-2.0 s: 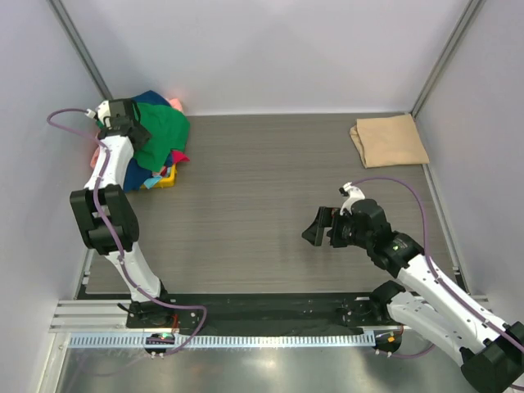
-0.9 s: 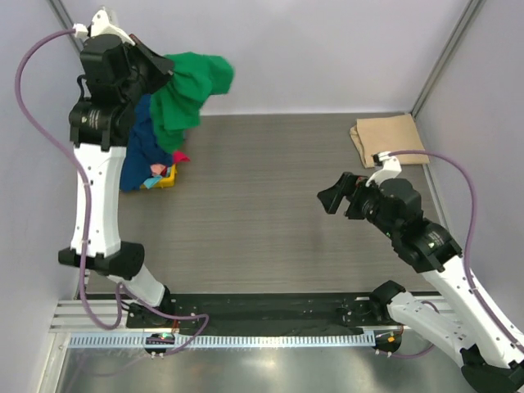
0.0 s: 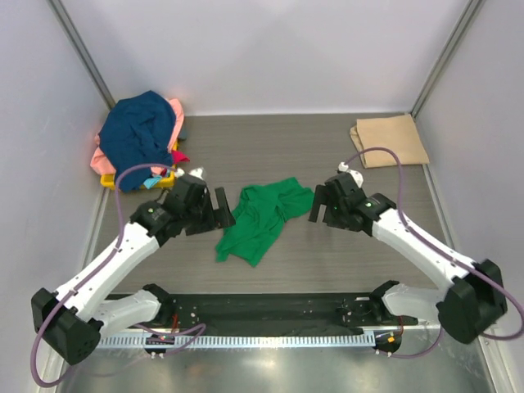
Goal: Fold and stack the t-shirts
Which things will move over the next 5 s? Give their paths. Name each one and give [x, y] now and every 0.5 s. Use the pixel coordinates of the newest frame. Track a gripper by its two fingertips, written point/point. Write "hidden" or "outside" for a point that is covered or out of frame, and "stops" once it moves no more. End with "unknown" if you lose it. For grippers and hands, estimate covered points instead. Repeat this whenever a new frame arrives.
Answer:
green t-shirt: [264, 216] [264, 216] [263, 216] [262, 217] [261, 218] [262, 216] [268, 216] [282, 221] [283, 222] [282, 219] [280, 209]
robot's left gripper: [209, 227]/[234, 221] [234, 221]/[259, 218] [266, 195]/[289, 198] [267, 194]/[272, 195] [256, 190]/[275, 195] [215, 202]/[246, 203] [191, 246]/[221, 241] [203, 245]/[231, 241] [211, 226]/[233, 220] [227, 229]/[230, 229] [217, 190]/[217, 190]
robot's right gripper: [312, 217]/[340, 223] [311, 203]/[332, 212] [311, 193]/[319, 197] [314, 196]/[314, 196] [312, 195]/[312, 195] [315, 203]/[315, 203] [330, 190]/[330, 190] [346, 192]/[346, 192] [348, 194]/[348, 194] [348, 193]/[348, 193] [358, 172]/[358, 172]

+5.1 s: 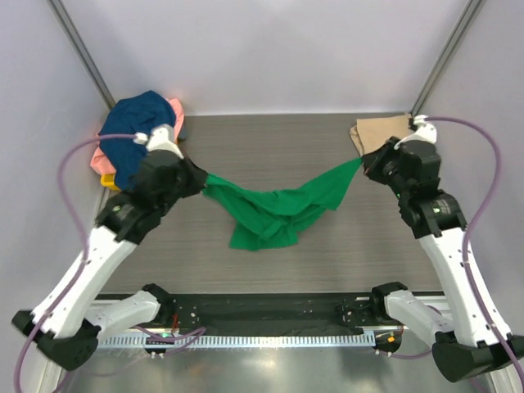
green t-shirt: [280, 207] [285, 192] [298, 217] [285, 221] [271, 236] [269, 237] [269, 237] [269, 234] [269, 231] [270, 228] [269, 208]
robot's left gripper: [206, 173]/[206, 173] [140, 160]/[140, 160] [130, 157]/[130, 157] [192, 139]/[196, 139] [173, 178]/[202, 172] [157, 223]/[186, 214] [154, 221]/[182, 212] [155, 221]/[183, 212] [184, 206]/[210, 197] [208, 185]/[230, 177] [211, 149]/[229, 139]
robot's right gripper: [366, 156]/[366, 156] [444, 128]/[444, 128] [508, 145]/[508, 145] [360, 105]/[361, 106] [331, 150]/[355, 156] [313, 172]/[328, 178] [315, 171]/[317, 172] [284, 130]/[299, 137] [317, 157]/[337, 163] [318, 175]/[338, 177] [316, 137]/[336, 142]

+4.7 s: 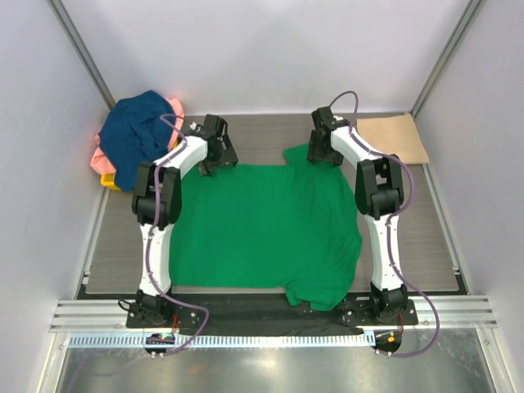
green t-shirt: [270, 227] [269, 199] [269, 193] [269, 193] [269, 193] [269, 193] [269, 193] [271, 194] [276, 193] [277, 181] [278, 177]
robot's left gripper: [212, 175]/[233, 165] [208, 149]/[226, 138] [195, 139]/[220, 125] [162, 235]/[187, 219] [160, 254]/[179, 232] [162, 254]/[177, 231] [166, 243]/[173, 231] [173, 237]/[173, 236] [174, 230]/[175, 230] [176, 198]/[176, 198] [182, 176]/[185, 172]
robot's right gripper: [315, 163]/[334, 166] [312, 132]/[333, 138] [309, 122]/[338, 130] [324, 246]/[348, 258] [323, 255]/[343, 268] [323, 263]/[326, 265] [326, 264]/[326, 264] [335, 255]/[336, 255] [353, 239]/[353, 239] [355, 199]/[355, 199] [351, 167]/[355, 170]

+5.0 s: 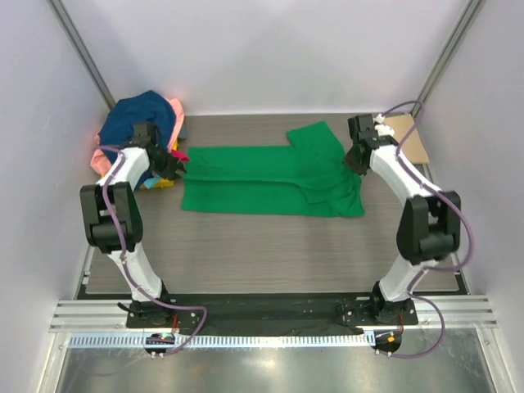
green t-shirt: [278, 177] [278, 177] [278, 177] [278, 169] [277, 172] [273, 206] [272, 212] stops
robot's left gripper: [182, 176]/[185, 171] [172, 195]/[184, 179] [178, 217]/[191, 201] [192, 194]/[193, 194] [180, 181]/[180, 181] [170, 245]/[180, 232] [157, 212]/[175, 198] [157, 221]/[175, 209] [157, 221]/[175, 209] [164, 207]/[177, 198] [181, 183]/[193, 175]
robot's right gripper: [351, 167]/[355, 170] [347, 174]/[369, 189] [340, 206]/[360, 221] [350, 203]/[351, 204] [358, 182]/[359, 183] [352, 226]/[370, 241] [348, 170]/[367, 183] [313, 145]/[331, 150] [315, 154]/[317, 154] [318, 151]/[318, 151] [332, 174]/[332, 174]

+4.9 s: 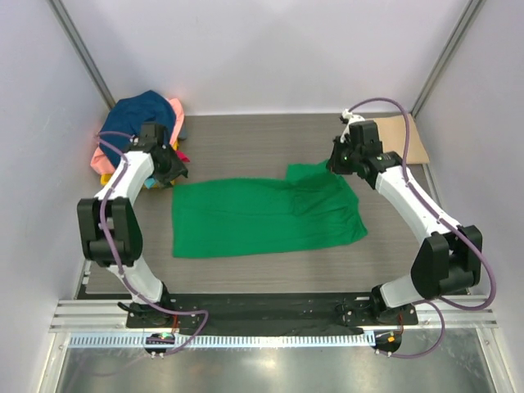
green t-shirt: [271, 214] [272, 215] [273, 216] [273, 216] [274, 216] [275, 218] [276, 223] [276, 223] [272, 210] [269, 200] [275, 203]
robot's left gripper: [175, 185]/[187, 176] [188, 184]/[201, 177] [194, 180]/[205, 174] [200, 179]/[200, 179] [186, 178]/[186, 178] [181, 193]/[181, 193] [163, 213]/[182, 200] [188, 212]/[206, 203] [201, 226]/[217, 218] [267, 266]/[284, 259] [281, 260]/[301, 255]
robot's right gripper: [329, 166]/[329, 166] [355, 167]/[355, 167] [354, 169]/[354, 169] [351, 169]/[351, 169] [346, 160]/[346, 160] [353, 172]/[353, 172] [353, 202]/[371, 215] [322, 209]/[340, 221] [298, 157]/[313, 167] [260, 131]/[275, 139] [255, 135]/[272, 142]

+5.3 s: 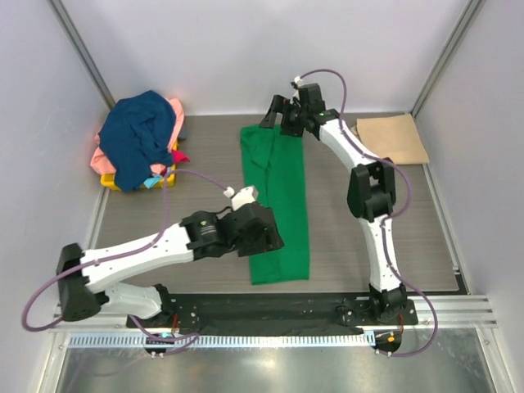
green t-shirt: [275, 203] [275, 203] [275, 203] [275, 203] [276, 204] [275, 202] [273, 182] [274, 176] stops
robot's left gripper: [260, 248]/[282, 243] [224, 265]/[244, 261] [230, 275]/[249, 270] [241, 277]/[258, 271] [255, 275]/[256, 275] [248, 277]/[248, 277] [248, 220]/[248, 220] [247, 191]/[247, 191] [244, 183]/[247, 182] [226, 180]/[244, 173] [231, 223]/[249, 215]
robot's right gripper: [260, 126]/[280, 132] [304, 202]/[328, 210] [305, 268]/[323, 274] [305, 272]/[309, 273] [308, 273]/[308, 273] [312, 274]/[312, 274] [306, 213]/[306, 213] [305, 181]/[305, 181] [300, 175]/[303, 176] [304, 167]/[324, 175] [304, 215]/[319, 221]

